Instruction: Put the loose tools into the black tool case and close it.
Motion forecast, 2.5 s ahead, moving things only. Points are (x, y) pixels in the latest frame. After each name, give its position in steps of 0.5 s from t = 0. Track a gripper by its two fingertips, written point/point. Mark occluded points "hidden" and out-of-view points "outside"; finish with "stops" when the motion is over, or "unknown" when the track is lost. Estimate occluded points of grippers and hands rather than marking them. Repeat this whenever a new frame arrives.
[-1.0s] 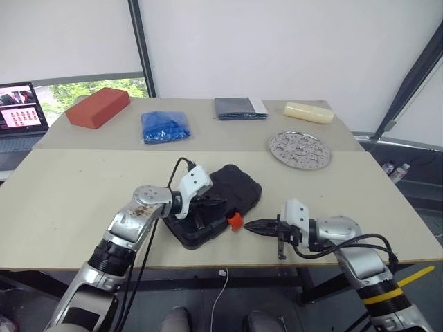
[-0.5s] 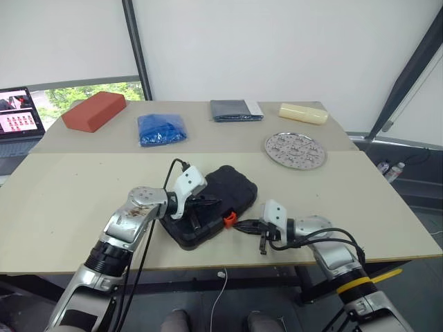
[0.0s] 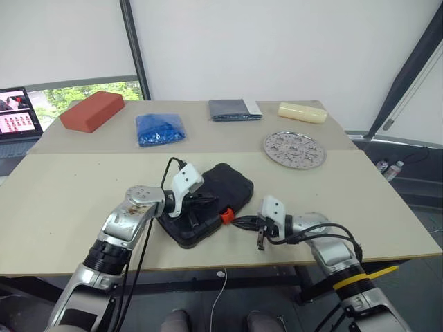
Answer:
right gripper: (231, 223)/(232, 221) (229, 223)/(230, 221) (226, 223)/(227, 221) (230, 222)/(231, 221) (226, 221)/(227, 220) (222, 222)/(223, 221)

